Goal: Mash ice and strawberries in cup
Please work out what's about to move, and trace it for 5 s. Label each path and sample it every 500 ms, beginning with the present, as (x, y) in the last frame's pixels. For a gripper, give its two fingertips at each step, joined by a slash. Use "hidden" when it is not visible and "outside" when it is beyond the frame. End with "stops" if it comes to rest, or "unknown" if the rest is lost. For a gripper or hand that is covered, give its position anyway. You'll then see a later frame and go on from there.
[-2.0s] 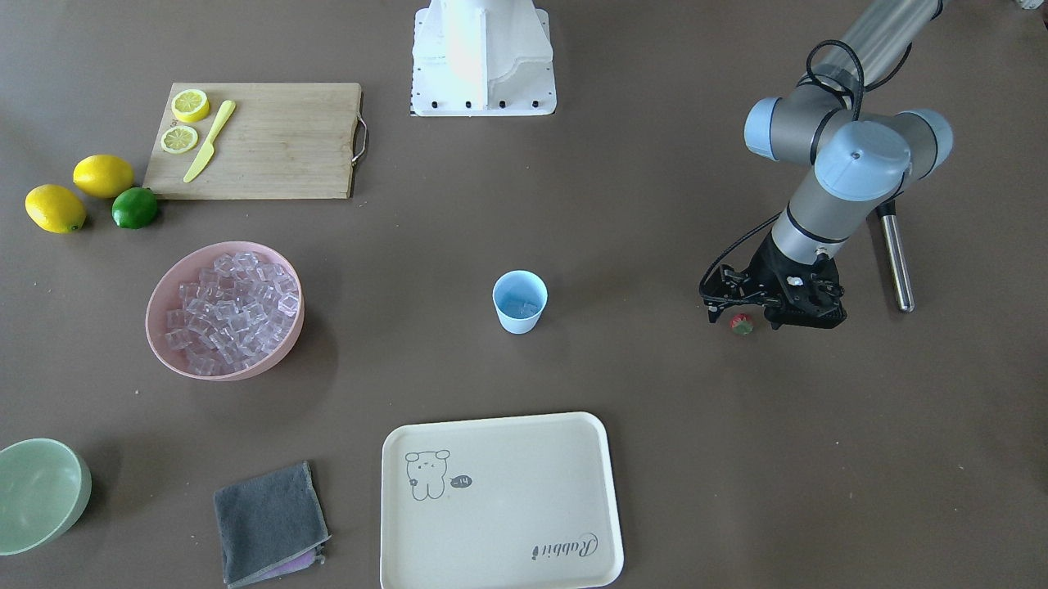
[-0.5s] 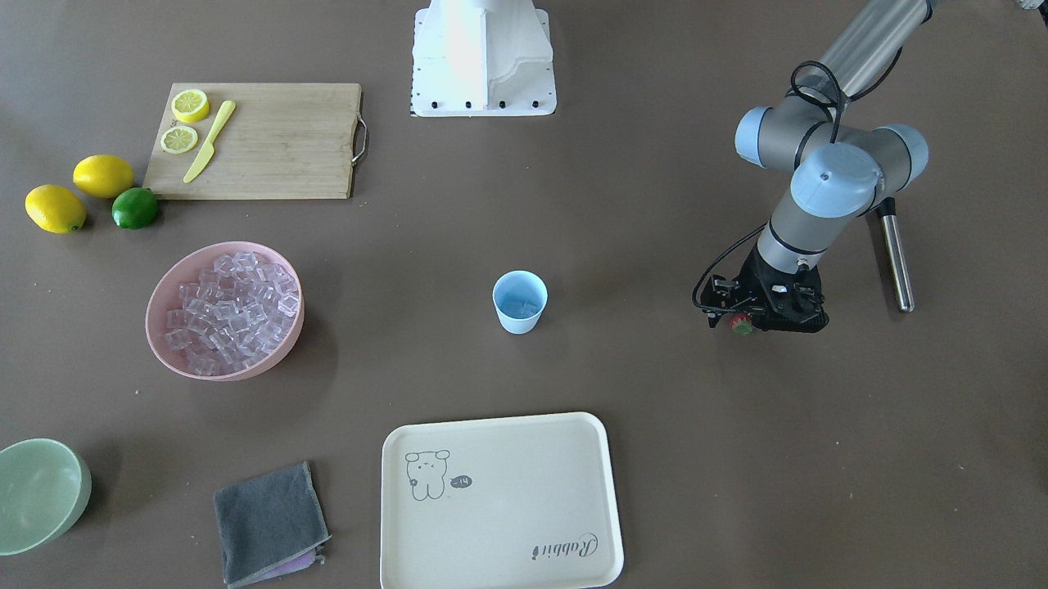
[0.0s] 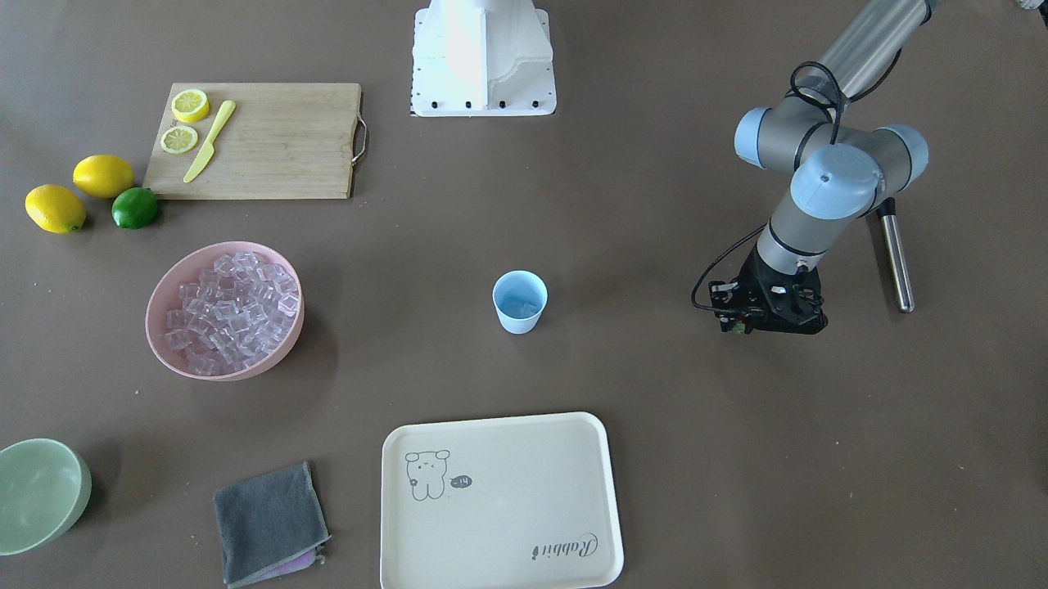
red strawberry: (739, 324) (689, 331) (594, 305) (521, 282) (520, 282) (517, 292) (513, 302) stops
robot's left gripper: (742, 329)/(723, 327) (700, 338)/(680, 335) (576, 312)/(554, 310) (527, 286)/(506, 284) (537, 285)/(503, 282) (575, 288)/(517, 284) (739, 301)/(682, 303) (919, 295)/(859, 293) (948, 304)/(894, 297) (943, 300)/(893, 293) (927, 292)/(881, 284)

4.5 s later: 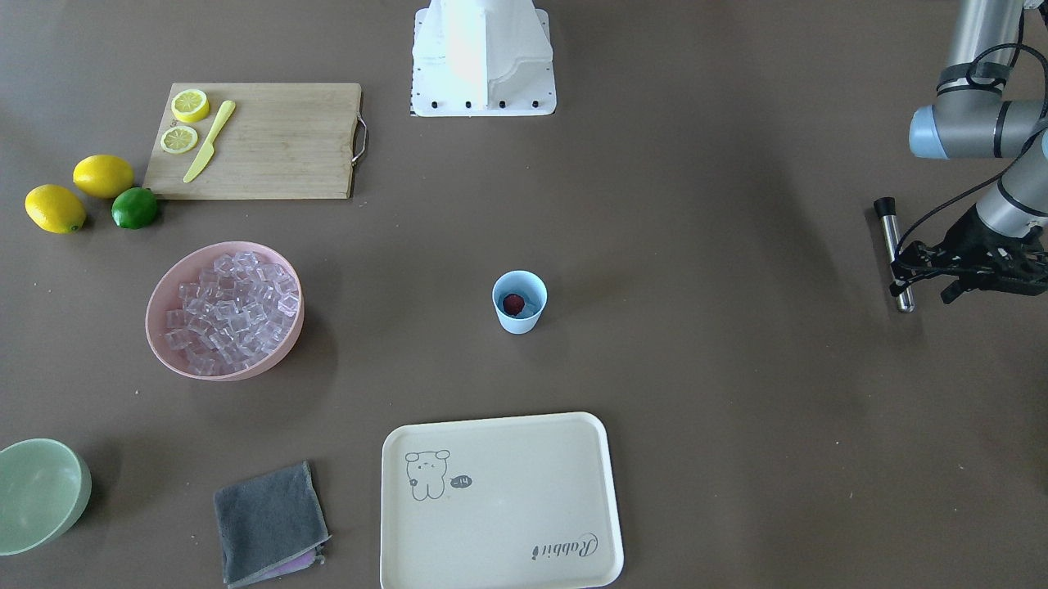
steel muddler with black tip: (894, 255) (892, 255) (890, 254) (848, 261) (772, 275) (696, 290) (599, 296) (533, 297) stops
robot's left gripper: (943, 300)/(893, 293) (927, 292)/(881, 284) (904, 288)/(881, 283) (890, 289)/(874, 285) (853, 348)/(834, 340) (785, 331)/(760, 321) (589, 303)/(564, 297) (552, 316)/(528, 313) (542, 311)/(520, 308) (537, 296)/(514, 292) (544, 311)/(521, 308)

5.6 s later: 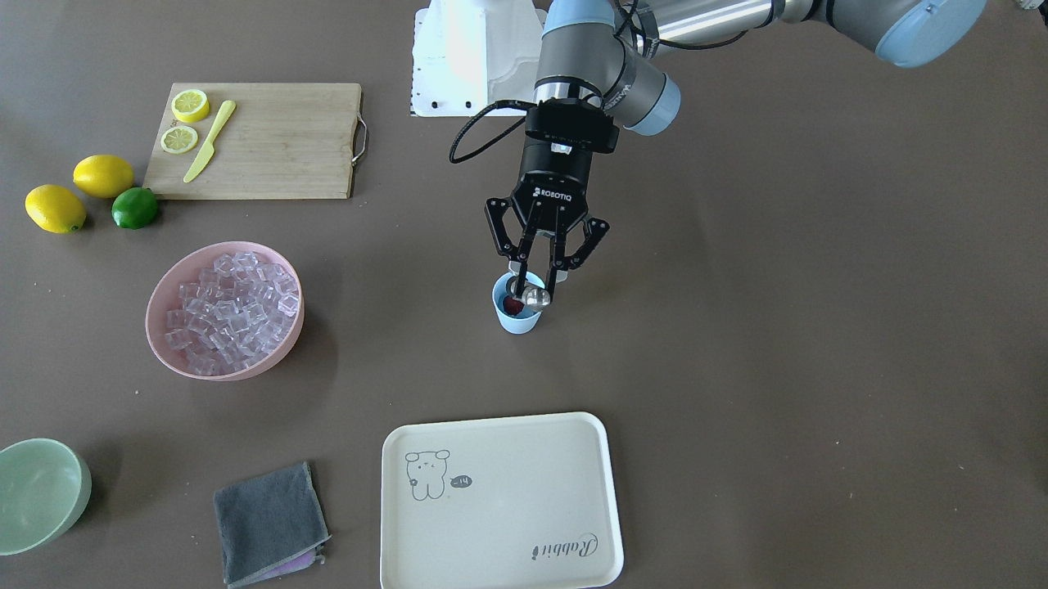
steel muddler with black tip: (529, 293) (661, 286) (793, 279) (925, 272) (926, 279) (927, 287) stops
robot's left gripper: (545, 305)/(520, 301) (655, 343)/(634, 338) (850, 330)/(832, 329) (941, 307)/(923, 306) (961, 308)/(930, 308) (1019, 308)/(960, 308) outside outside outside stops

